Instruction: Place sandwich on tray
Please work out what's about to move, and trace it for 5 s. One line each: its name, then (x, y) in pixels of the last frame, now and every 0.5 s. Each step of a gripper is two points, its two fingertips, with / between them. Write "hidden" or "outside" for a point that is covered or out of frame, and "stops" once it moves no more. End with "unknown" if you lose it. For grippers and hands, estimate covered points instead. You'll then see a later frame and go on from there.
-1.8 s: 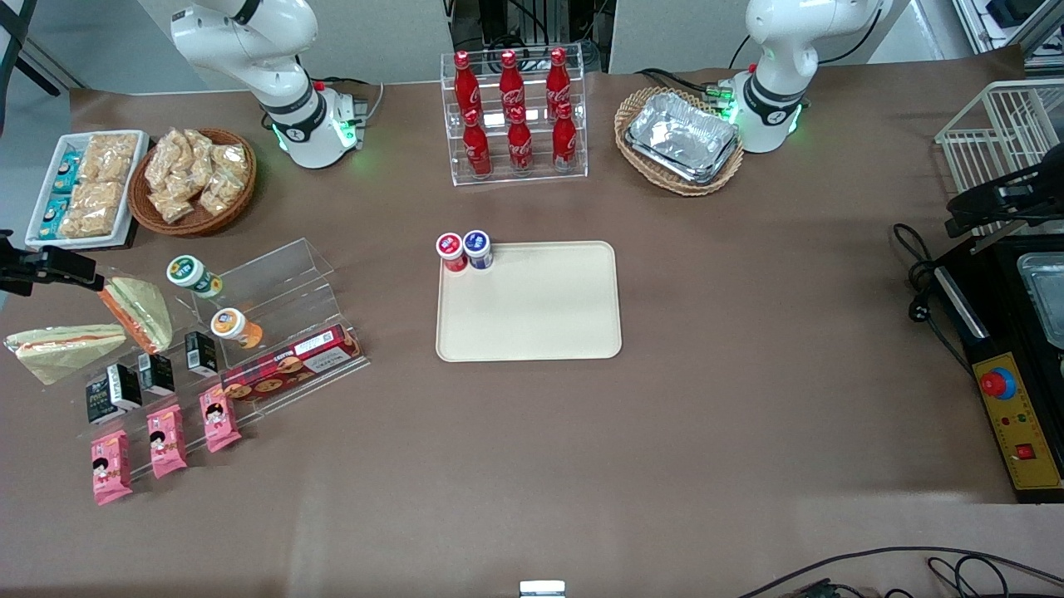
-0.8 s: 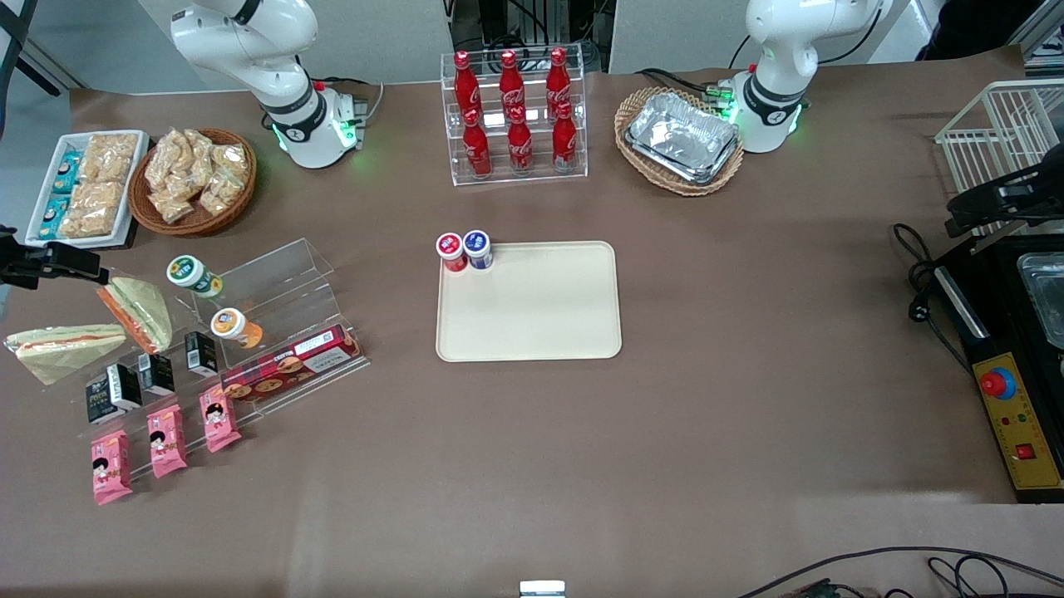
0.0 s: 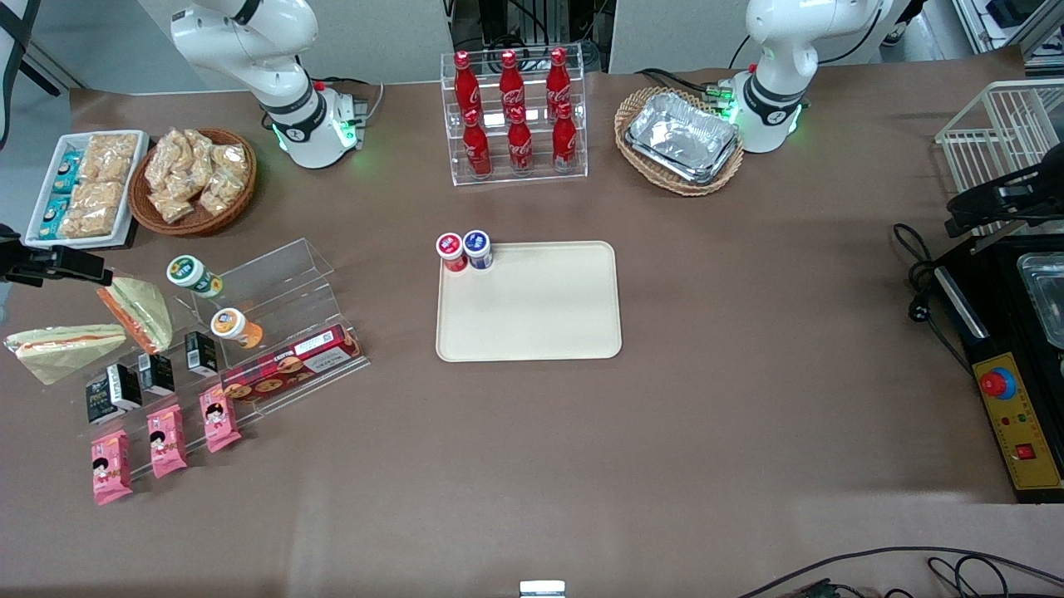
gripper: (46, 280)/(108, 279) outside/(58, 292) (9, 280)/(48, 317) (13, 275)/(35, 323) (4, 290)/(21, 337) outside (5, 340)/(23, 382) (11, 335)/(32, 374) (4, 335)/(26, 374) outside/(18, 372) (14, 331)/(36, 368)

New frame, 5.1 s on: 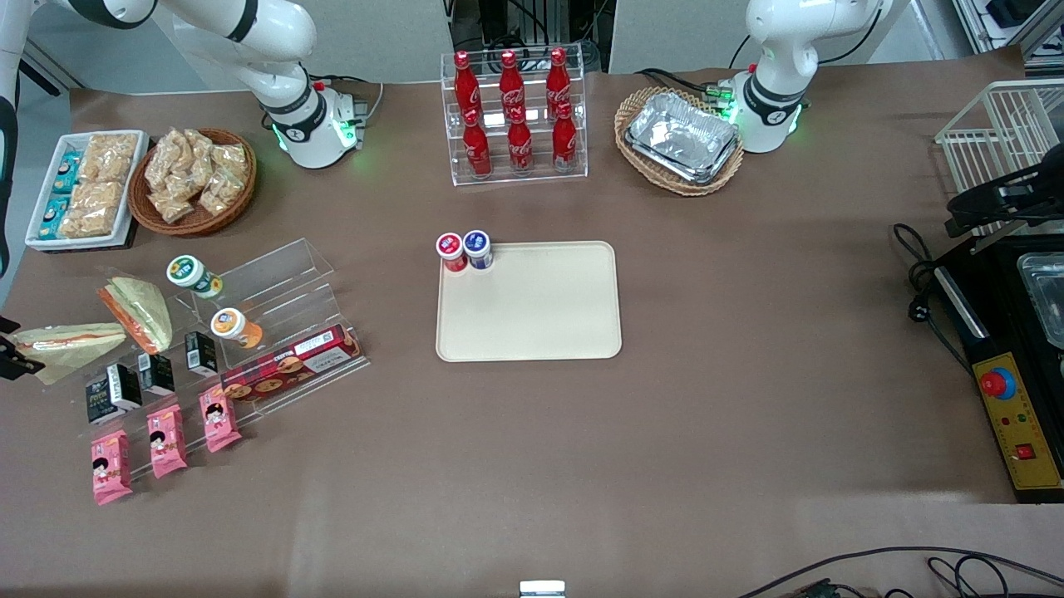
wrapped triangular sandwich: (63, 349) (65, 349) (70, 352) (46, 347) (68, 341) (184, 330) (326, 310) (420, 302) (477, 302) (498, 310) (518, 317)
gripper: (15, 332)/(37, 369) (24, 337)/(44, 373) (45, 351)/(57, 370) (18, 351)/(31, 362) (22, 351)/(40, 358) (146, 343)/(167, 341) (301, 307)/(319, 295) (430, 299)/(439, 282) (497, 310)/(499, 293) (533, 316)/(532, 301) (540, 321)/(538, 307)

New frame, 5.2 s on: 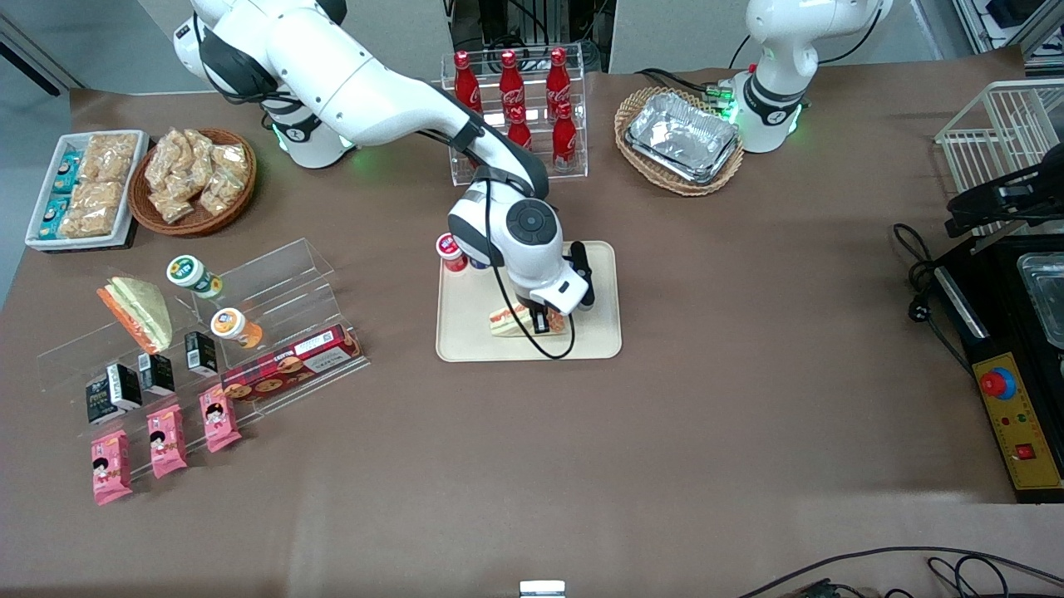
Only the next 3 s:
gripper: (540, 325)/(538, 310) (539, 342)/(535, 302) (493, 371)/(501, 323) (343, 407)/(377, 355) (153, 400)/(209, 356) (53, 364)/(123, 339) (28, 343)/(98, 331)

